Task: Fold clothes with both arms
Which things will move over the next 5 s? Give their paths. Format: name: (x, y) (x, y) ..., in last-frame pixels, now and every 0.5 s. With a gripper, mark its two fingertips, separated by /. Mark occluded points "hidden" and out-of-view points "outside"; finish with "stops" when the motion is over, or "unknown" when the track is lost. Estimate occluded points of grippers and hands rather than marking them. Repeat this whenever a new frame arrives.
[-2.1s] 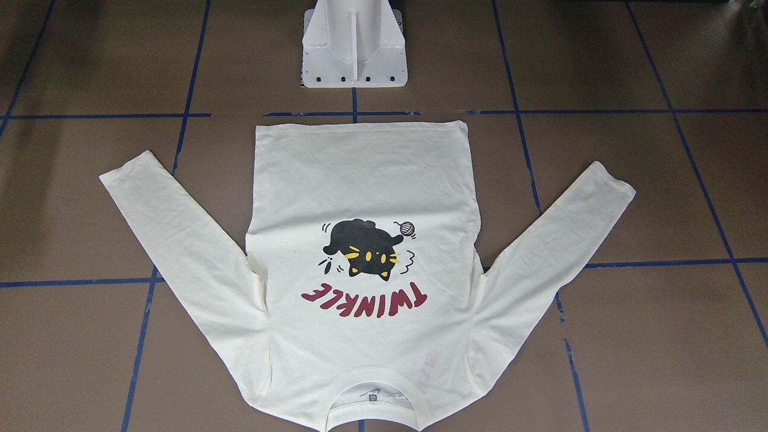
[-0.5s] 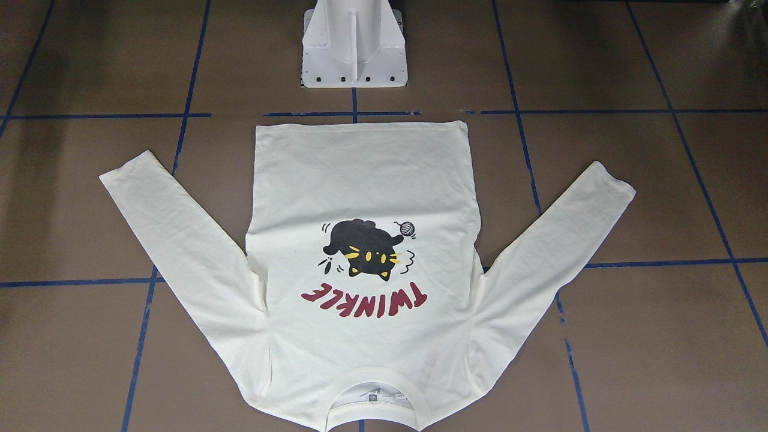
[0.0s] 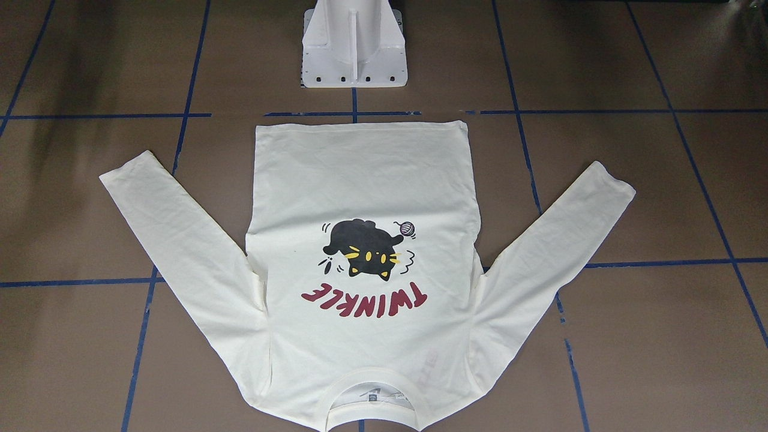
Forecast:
white long-sleeve cat-print shirt: (365, 275) (365, 275) (365, 275) (365, 275) (365, 275) (365, 275) (366, 275) (367, 276) (371, 277) (379, 277) (385, 277)
robot's right gripper: outside (62, 168)/(32, 172) (108, 170)/(85, 171) (113, 175)/(92, 175) (117, 179)/(98, 179) (111, 183)/(104, 183) (109, 178)/(109, 178) (129, 199)/(128, 199) (181, 224)/(181, 224) (280, 258)/(279, 258) (391, 271)/(391, 271)

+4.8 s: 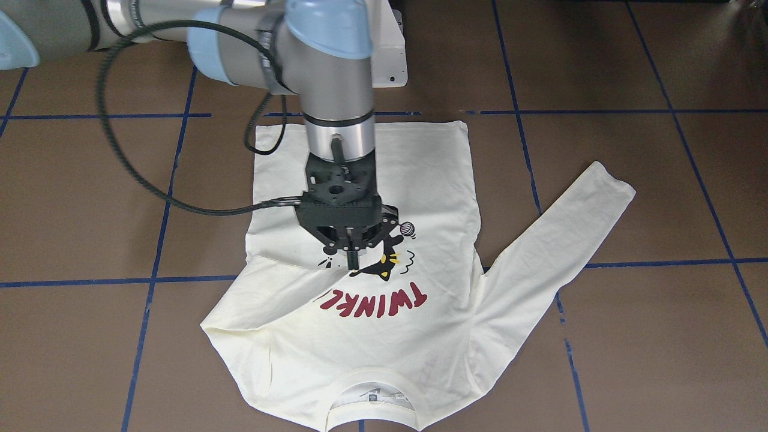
robot's left gripper: outside outside outside outside outside outside/(728, 146) (706, 164)/(660, 145) (641, 165)/(601, 151) (624, 166)/(588, 153) (615, 174)/(583, 162) (604, 173)/(592, 169)
robot's right gripper: (353, 267)/(352, 267) (436, 270)/(435, 270) (477, 267)/(468, 266) (508, 274)/(458, 266) (408, 283)/(347, 276) (215, 273)/(151, 278) (46, 222)/outside outside outside stops

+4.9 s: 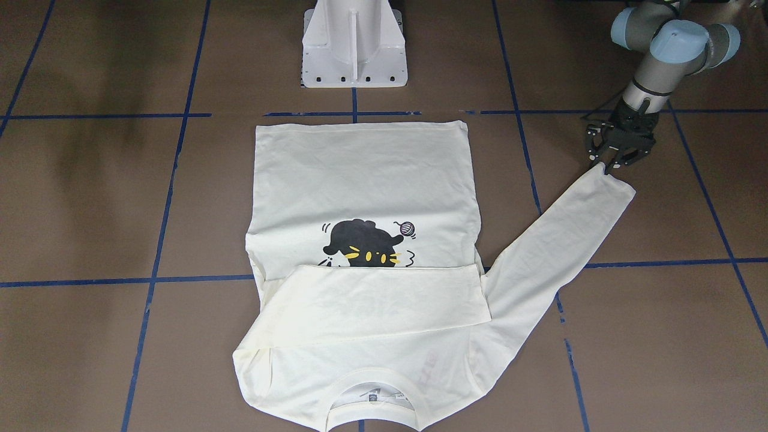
white long-sleeve cat-print shirt: (388, 276) (386, 277) (385, 277) (377, 278) (370, 278) stops
robot's left gripper: (607, 174)/(589, 168) (598, 171)/(597, 171) (605, 215)/(604, 214) (571, 262)/(570, 261) (434, 304)/(432, 304) (333, 270)/(332, 270) (306, 259)/(305, 259) (287, 257)/(285, 257) (298, 255)/(258, 244) (381, 277)/(329, 257) (519, 300)/(464, 271)
robot's right gripper: outside outside outside outside outside outside outside outside outside (53, 196)/outside (202, 234)/(144, 246)

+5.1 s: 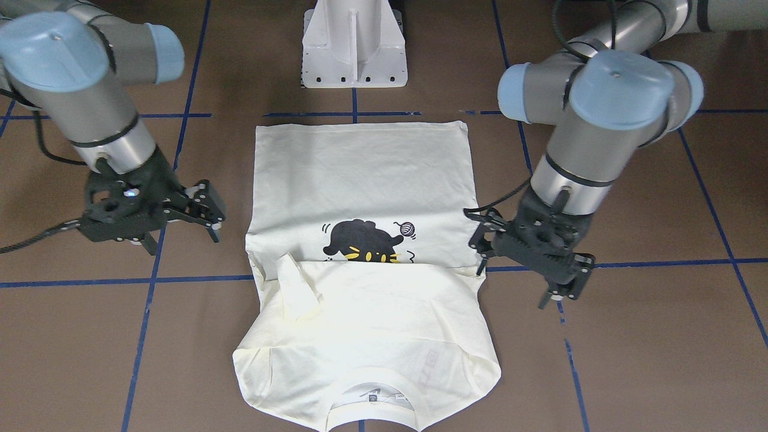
robot's left gripper: (537, 303)/(482, 273) (640, 318)/(580, 281) (651, 318)/(591, 282) (649, 317)/(588, 283) (645, 315)/(584, 282) (637, 314)/(577, 282) (617, 293)/(560, 265) (544, 220)/(496, 201) (497, 155)/(456, 144) (472, 133)/(448, 131) (473, 135)/(451, 134)
robot's right gripper: (219, 240)/(161, 251) (316, 273)/(263, 279) (340, 286)/(293, 290) (323, 289)/(279, 295) (295, 293)/(252, 302) (227, 311)/(178, 326) (243, 278)/(190, 296) (252, 198)/(200, 206) (248, 130)/(205, 131) (255, 111)/(219, 112) (255, 110)/(219, 112)

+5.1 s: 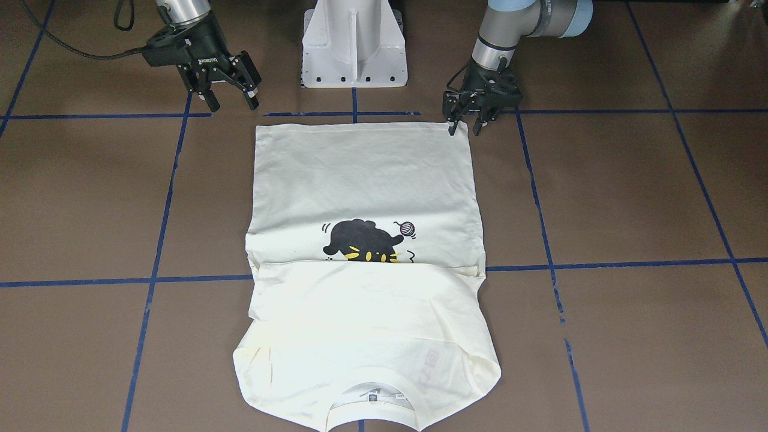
robot's left gripper: (474, 135)/(451, 134) (472, 132)/(452, 132) (471, 132)/(452, 132) (468, 131)/(452, 130) (460, 131)/(459, 131) (455, 128)/(454, 128) (447, 121)/(447, 121) stops
robot's right gripper: (255, 110)/(219, 112) (255, 110)/(219, 112) (256, 110)/(220, 111) (256, 109)/(220, 111) (257, 109)/(221, 111) (258, 110)/(232, 109) (263, 118)/(247, 117) (268, 125)/(250, 122) (266, 129)/(249, 126) stops

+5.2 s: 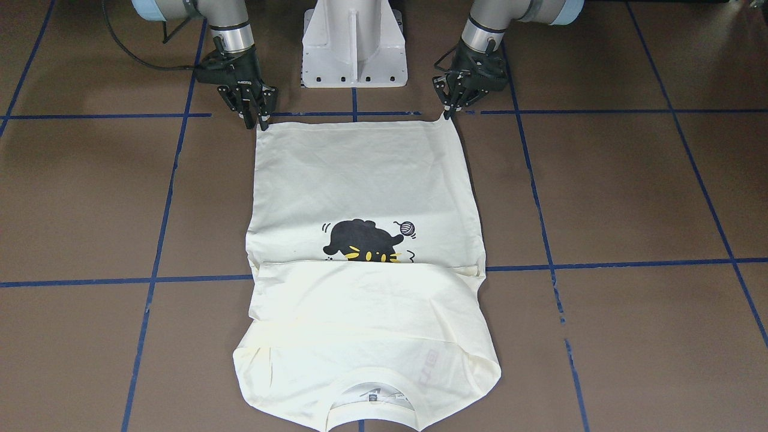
white long-sleeve cat-print shirt: (366, 275) (365, 262) (364, 249) (360, 209) (358, 207) (360, 229) (361, 243) (362, 255) stops
robot's left gripper: (447, 119)/(446, 119) (447, 119)/(446, 119) (443, 100)/(443, 99) (448, 41)/(447, 41) (457, 57)/(456, 57) (486, 129)/(485, 129) (488, 196)/(487, 196) (486, 252)/(486, 252) (485, 258)/(484, 258) (491, 253)/(464, 250) (492, 204)/(450, 195)
robot's right gripper: (266, 131)/(252, 129) (260, 130)/(260, 130) (255, 114)/(255, 114) (228, 43)/(227, 43) (226, 55)/(226, 55) (215, 123)/(214, 123) (216, 207)/(216, 207) (228, 262)/(227, 262) (237, 272)/(237, 272) (252, 267)/(226, 263) (242, 264)/(192, 262)

